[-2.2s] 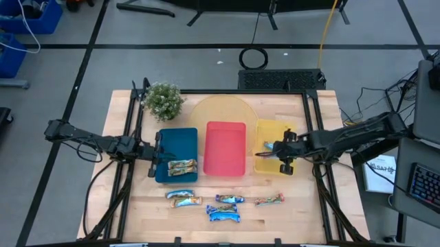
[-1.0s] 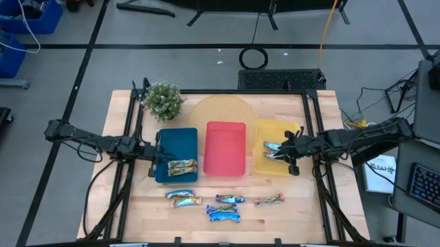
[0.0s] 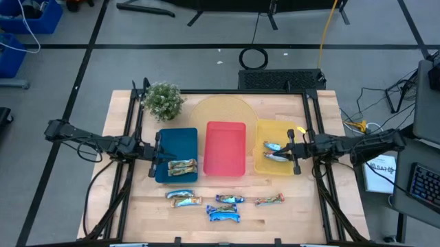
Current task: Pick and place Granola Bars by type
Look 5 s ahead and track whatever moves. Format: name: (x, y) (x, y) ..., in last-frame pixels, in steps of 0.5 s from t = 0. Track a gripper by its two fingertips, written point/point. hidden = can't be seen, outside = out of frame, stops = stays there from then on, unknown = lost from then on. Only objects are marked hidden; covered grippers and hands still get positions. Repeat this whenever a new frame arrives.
orange-ended granola bar: (186, 202) (186, 202) (186, 202) (186, 202) (186, 202) (186, 202) (185, 201) (186, 203) (191, 207) (179, 189) (177, 177)
robot's left gripper: (177, 157)/(177, 159) (177, 154)/(177, 156) (185, 189)/(185, 191) (188, 205)/(188, 209) (182, 198)/(182, 210) (181, 199)/(181, 211) (180, 195)/(180, 206) (181, 202)/(181, 208) (187, 209)/(186, 212) (174, 189)/(174, 192) (166, 170)/(165, 173)

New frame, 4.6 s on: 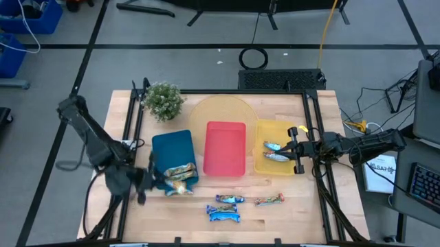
orange-ended granola bar: (176, 185) (177, 175) (179, 164) (180, 157) (179, 159) stops
robot's left gripper: (173, 180)/(172, 182) (166, 170)/(166, 172) (175, 154)/(175, 155) (180, 158)/(180, 159) (175, 155)/(175, 161) (167, 166)/(167, 168) (150, 153)/(150, 154) (150, 150)/(150, 150) (147, 143)/(147, 144) (170, 150)/(170, 150) (181, 137)/(181, 137)

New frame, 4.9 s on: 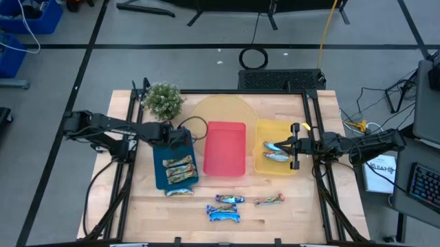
robot's left gripper: (178, 141)/(178, 141) (187, 132)/(187, 132) (189, 138)/(189, 138) (193, 135)/(193, 135) (194, 147)/(194, 147) (182, 144)/(182, 144) (181, 147)/(181, 148) stops
robot's right gripper: (273, 146)/(273, 146) (273, 146)/(273, 146) (273, 146)/(273, 146) (273, 146)/(273, 146) (273, 147)/(273, 147) (272, 146)/(272, 146) (273, 135)/(273, 135) (262, 148)/(262, 148) (261, 185)/(261, 183) (268, 204)/(266, 194) (267, 206)/(265, 196)

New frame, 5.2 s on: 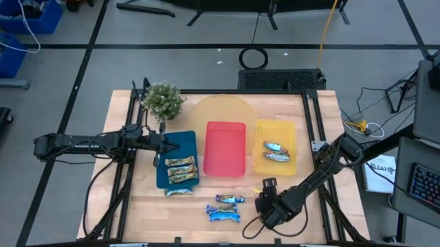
robot's left gripper: (181, 146)/(181, 148) (181, 146)/(181, 148) (181, 146)/(181, 148) (181, 145)/(181, 147) (181, 143)/(181, 145) (181, 136)/(181, 138) (181, 139)/(181, 141) (181, 139)/(181, 141) (181, 140)/(181, 142) (182, 146)/(181, 148) (188, 178)/(188, 180)
robot's right gripper: (266, 203)/(265, 194) (262, 201)/(262, 199) (259, 196)/(259, 194) (276, 159)/(276, 159) (277, 161)/(277, 160) (277, 159)/(277, 158) (277, 161)/(277, 155) (273, 147)/(273, 147) (275, 144)/(275, 144) stops

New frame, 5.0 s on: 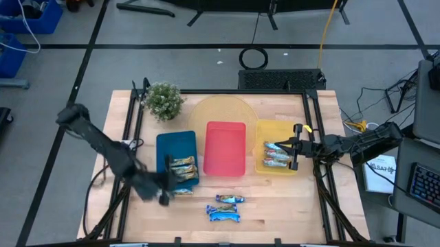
robot's left gripper: (188, 178)/(188, 180) (195, 200)/(194, 206) (192, 196)/(189, 204) (193, 192)/(191, 199) (190, 189)/(188, 196) (190, 198)/(188, 205) (188, 198)/(185, 205) (180, 192)/(179, 200) (178, 192)/(177, 200) (178, 197)/(177, 200) (184, 197)/(184, 198)

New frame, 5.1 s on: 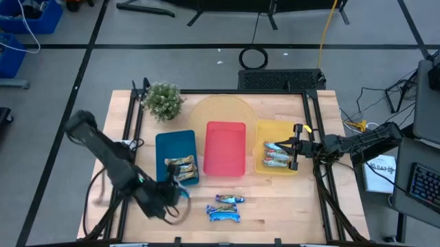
light blue granola bar: (177, 192) (174, 165) (173, 158) (178, 155) stops
robot's left gripper: (186, 192)/(186, 193) (183, 171)/(183, 172) (181, 158)/(181, 159) (180, 156)/(180, 157) (183, 152)/(183, 161) (181, 154)/(180, 162) (174, 149)/(174, 149) (176, 146)/(176, 147) stops
robot's right gripper: (275, 143)/(275, 143) (275, 143)/(275, 143) (275, 144)/(275, 144) (275, 144)/(275, 144) (275, 144)/(275, 144) (274, 144)/(274, 144) (274, 144)/(274, 144) (273, 144)/(273, 144) (243, 169)/(243, 164) (232, 207)/(230, 197) (236, 205)/(235, 196)

